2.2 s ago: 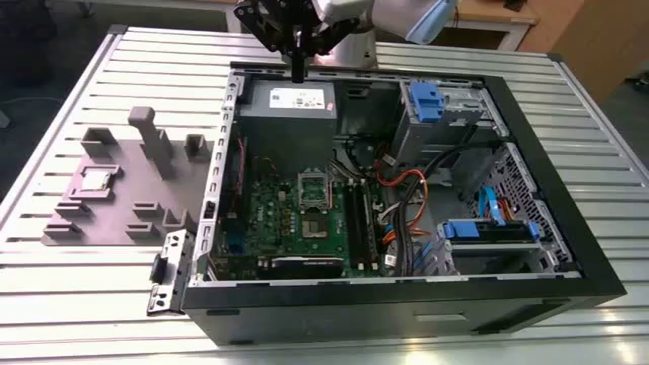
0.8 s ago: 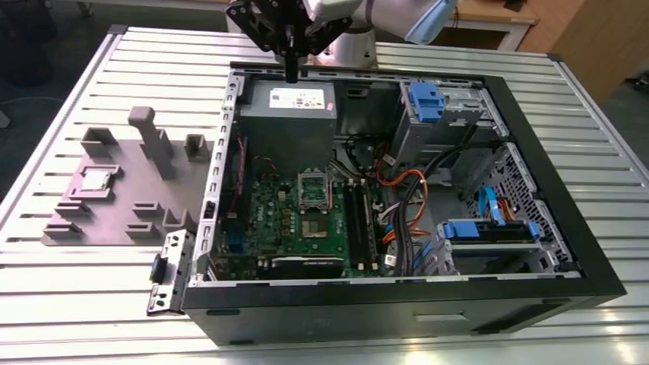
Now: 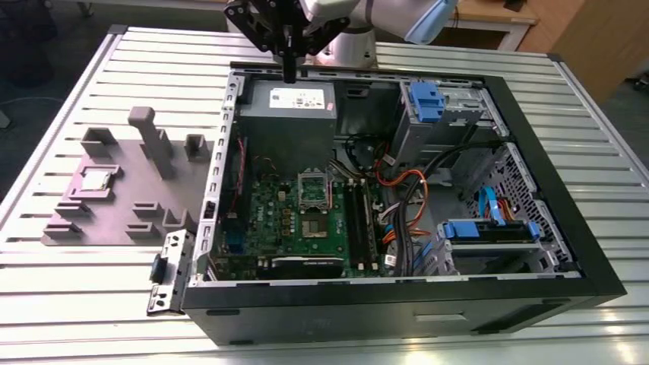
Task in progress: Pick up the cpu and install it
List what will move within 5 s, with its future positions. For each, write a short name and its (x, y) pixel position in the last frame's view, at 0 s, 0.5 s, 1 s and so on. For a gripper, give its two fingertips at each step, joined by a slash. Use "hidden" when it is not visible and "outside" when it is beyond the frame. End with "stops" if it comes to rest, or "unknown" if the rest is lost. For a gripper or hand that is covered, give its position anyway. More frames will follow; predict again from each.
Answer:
gripper: (292, 82)/(292, 82) (289, 82)/(289, 82) (288, 82)/(288, 82) (287, 82)/(287, 82) (286, 82)/(286, 82) (284, 82)/(284, 82) (283, 82)/(283, 82) (281, 83)/(281, 83) stops

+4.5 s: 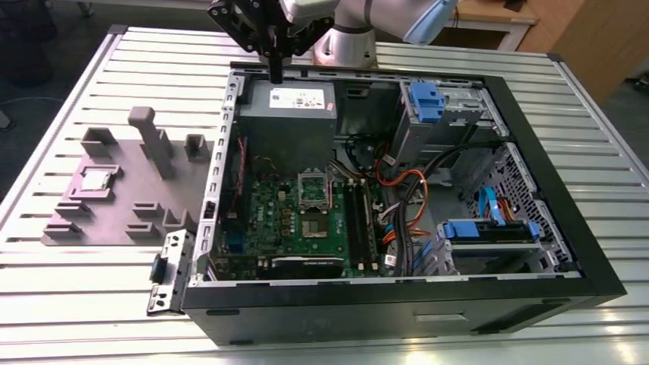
gripper: (280, 83)/(279, 83) (278, 83)/(277, 83) (275, 83)/(275, 83) (274, 83)/(273, 83) (271, 84)/(271, 84) (268, 84)/(268, 84) (268, 84)/(267, 84) (266, 84)/(266, 84) (264, 84)/(264, 84) stops

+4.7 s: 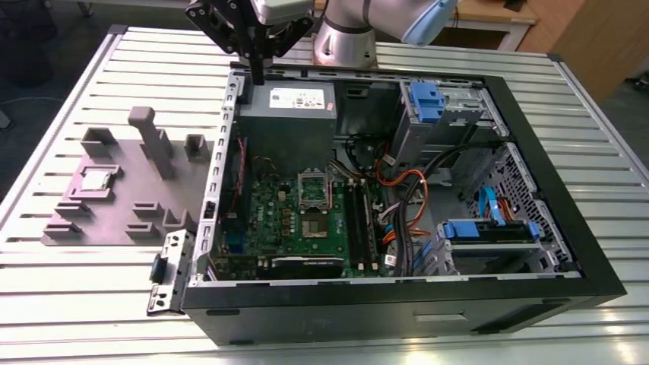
gripper: (262, 84)/(261, 84) (261, 84)/(260, 84) (259, 84)/(258, 84) (257, 84)/(257, 84) (256, 84)/(255, 84) (254, 84)/(254, 84) (252, 84)/(252, 84) stops

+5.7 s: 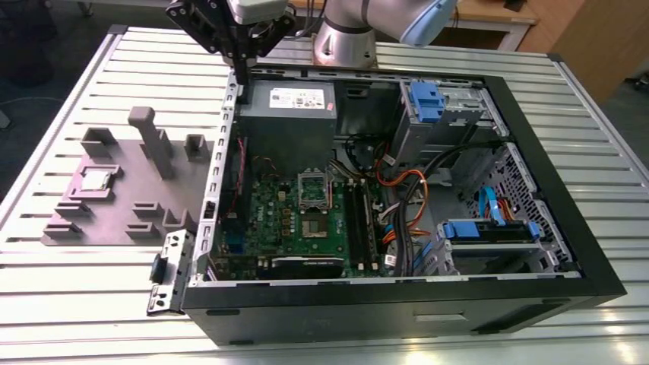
gripper: (247, 84)/(246, 84) (245, 84)/(245, 84) (244, 84)/(244, 84) (242, 84)/(241, 84) (240, 84)/(239, 84) (237, 84)/(236, 84) (234, 84)/(234, 84) (232, 84)/(232, 84) (230, 84)/(229, 84) stops

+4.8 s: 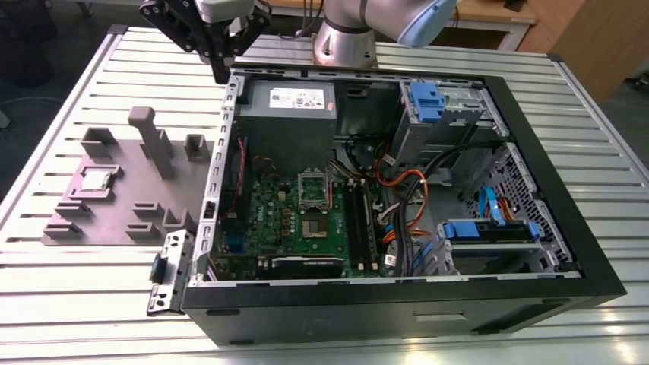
gripper: (226, 84)/(226, 84) (224, 84)/(224, 84) (224, 84)/(223, 84) (222, 84)/(221, 84) (220, 84)/(219, 84) (217, 84)/(216, 84) (213, 84)/(213, 84) (210, 84)/(210, 84) (208, 84)/(207, 84) stops

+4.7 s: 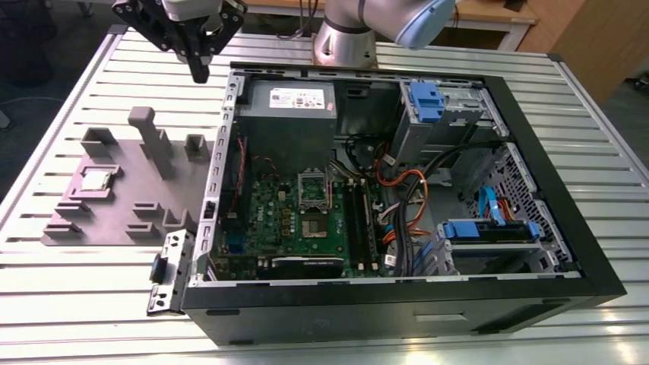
gripper: (205, 84)/(205, 84) (205, 84)/(204, 84) (204, 84)/(204, 84) (200, 84)/(200, 84) (191, 84)/(191, 83) (184, 84)/(184, 83) (182, 84)/(182, 84) (181, 84)/(180, 84) stops

